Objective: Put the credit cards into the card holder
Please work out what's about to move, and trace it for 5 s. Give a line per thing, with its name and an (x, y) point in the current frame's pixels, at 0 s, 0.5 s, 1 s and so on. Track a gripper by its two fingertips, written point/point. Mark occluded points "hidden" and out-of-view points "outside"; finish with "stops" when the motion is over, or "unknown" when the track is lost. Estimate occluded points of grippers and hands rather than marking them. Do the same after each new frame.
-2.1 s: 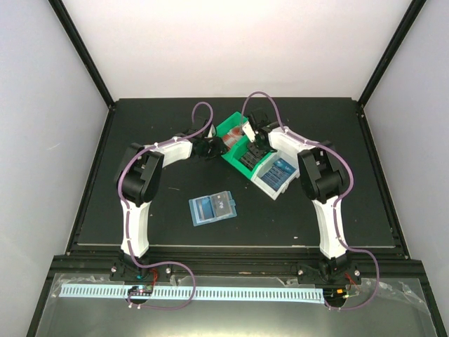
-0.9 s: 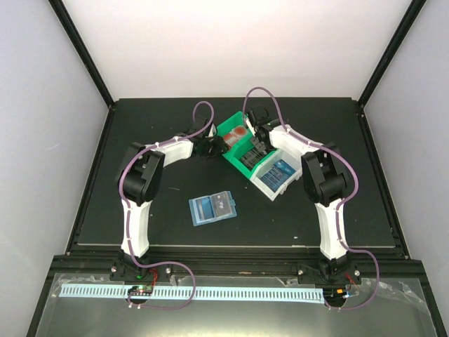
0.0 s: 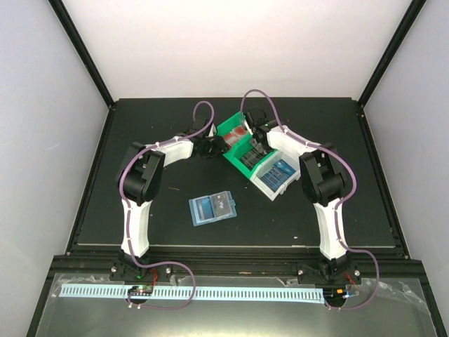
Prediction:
black credit card: (257, 145) (259, 150) (260, 150) (263, 145) (265, 136) (244, 158) (230, 172) (219, 181) (205, 194) (203, 206) (207, 206)
robot's left gripper: (218, 153)/(228, 149) (219, 154)/(229, 150) (221, 154)/(230, 150) (219, 154)/(230, 150) (210, 152)/(227, 147) (210, 174)/(221, 176) (219, 180)/(220, 180) (220, 181)/(220, 181) (204, 196)/(204, 196) (203, 208)/(203, 208) (205, 208)/(206, 208)
robot's right gripper: (266, 140)/(267, 138) (269, 143)/(270, 141) (268, 149)/(271, 145) (270, 144)/(270, 144) (263, 123)/(263, 123) (241, 159)/(241, 159) (226, 173)/(226, 173) (223, 175)/(223, 174) (226, 187)/(234, 185) (223, 203)/(234, 199) (227, 205)/(236, 201)

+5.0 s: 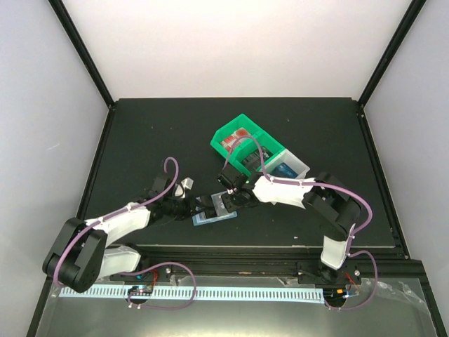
black credit card: (208, 206) (211, 206) (213, 206) (216, 206) (218, 205) (219, 206) (221, 206) (222, 206) (221, 206) (218, 205) (215, 204)
robot's left gripper: (206, 208)/(206, 208) (207, 209)/(207, 209) (209, 210)/(209, 210) (212, 209)/(213, 209) (208, 210)/(217, 207) (206, 212)/(215, 209) (213, 211)/(222, 208) (212, 208)/(221, 205) (189, 208)/(205, 205) (184, 213)/(196, 212) (185, 212)/(193, 212)
robot's right gripper: (227, 205)/(236, 201) (227, 205)/(235, 201) (227, 205)/(235, 202) (226, 205)/(234, 203) (227, 206)/(237, 203) (226, 207)/(235, 205) (225, 208)/(234, 205) (231, 197)/(242, 194) (235, 211)/(244, 204) (229, 209)/(237, 202) (225, 202)/(233, 195)

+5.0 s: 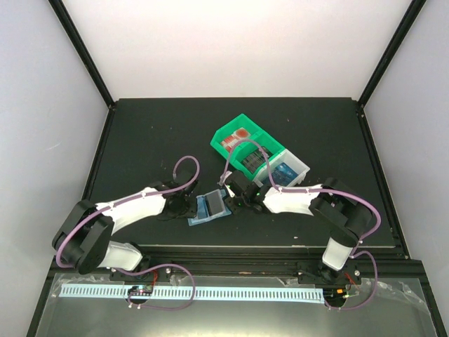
robot's left gripper: (185, 212)/(193, 212) (186, 212)/(191, 213) (186, 212)/(191, 212) (186, 212)/(192, 212) (180, 213)/(197, 212) (179, 211)/(194, 206) (188, 214)/(192, 213) (190, 212)/(192, 211) (181, 207)/(184, 206) (169, 204)/(176, 200) (170, 206)/(183, 200)
robot's right gripper: (225, 202)/(233, 195) (223, 188)/(232, 183) (223, 191)/(233, 187) (230, 198)/(237, 196) (233, 194)/(233, 194) (226, 185)/(226, 185) (206, 198)/(207, 197) (191, 210)/(194, 209) (192, 204)/(199, 200) (209, 194)/(216, 192) (203, 210)/(213, 205)

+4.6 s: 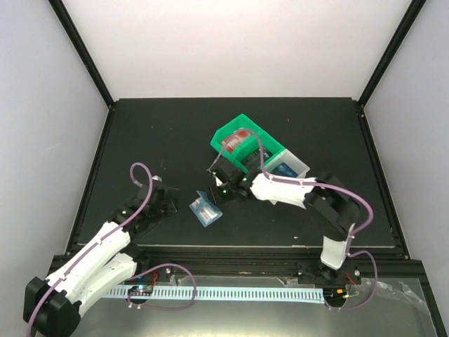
blue card holder: (206, 209) (206, 212) (205, 214) (202, 215) (200, 216) (200, 217) (200, 217) (199, 219) (198, 219) (206, 217) (217, 214)
robot's left gripper: (168, 204)/(176, 200) (177, 208)/(190, 203) (187, 211)/(192, 209) (186, 212)/(187, 211) (186, 210)/(187, 210) (180, 205)/(189, 202) (188, 213)/(189, 213) (188, 213)/(188, 213) (187, 213)/(188, 212) (167, 200)/(182, 195) (152, 182)/(170, 176)
robot's right gripper: (208, 198)/(216, 195) (204, 210)/(214, 205) (204, 210)/(215, 205) (208, 209)/(219, 206) (203, 217)/(211, 215) (204, 213)/(212, 210) (202, 212)/(211, 210) (201, 213)/(205, 213) (196, 213)/(198, 213) (223, 191)/(225, 191) (244, 191)/(246, 189)

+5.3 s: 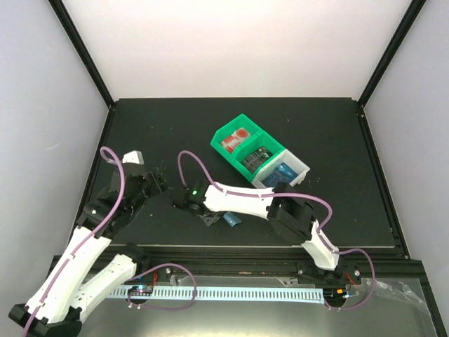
blue card holder: (224, 213) (212, 222) stops
robot's left gripper: (145, 177)/(164, 170) (146, 179)/(167, 173) (176, 215)/(193, 209) (182, 218)/(198, 210) (182, 220)/(198, 213) (191, 225)/(204, 219) (196, 221)/(202, 217) (198, 219)/(202, 217) stops
robot's right gripper: (219, 211)/(222, 209) (192, 219)/(205, 210) (224, 204)/(233, 200) (219, 207)/(224, 204) (222, 208)/(222, 208) (219, 208)/(219, 208) (216, 216)/(216, 216) (213, 216)/(213, 216) (212, 217)/(212, 217) (212, 218)/(212, 218) (209, 220)/(209, 220)

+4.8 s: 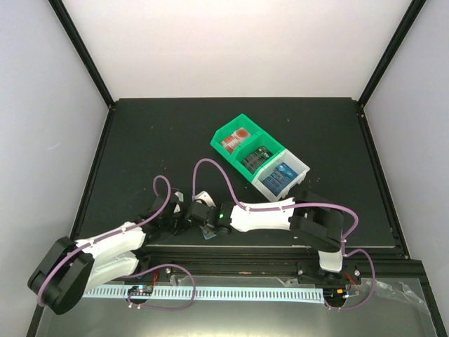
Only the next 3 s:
blue card holder: (210, 223) (210, 223) (211, 224) (211, 224) (209, 219) (207, 211) (206, 206)
robot's left gripper: (199, 219)/(200, 218) (199, 219)/(200, 218) (198, 220)/(200, 218) (193, 210)/(204, 203) (186, 217)/(199, 211) (163, 197)/(183, 189) (135, 182)/(160, 177)
robot's right gripper: (210, 219)/(210, 219) (209, 221)/(209, 221) (207, 221)/(209, 219) (212, 220)/(224, 212) (217, 240)/(229, 229) (203, 218)/(216, 211) (226, 194)/(249, 182)

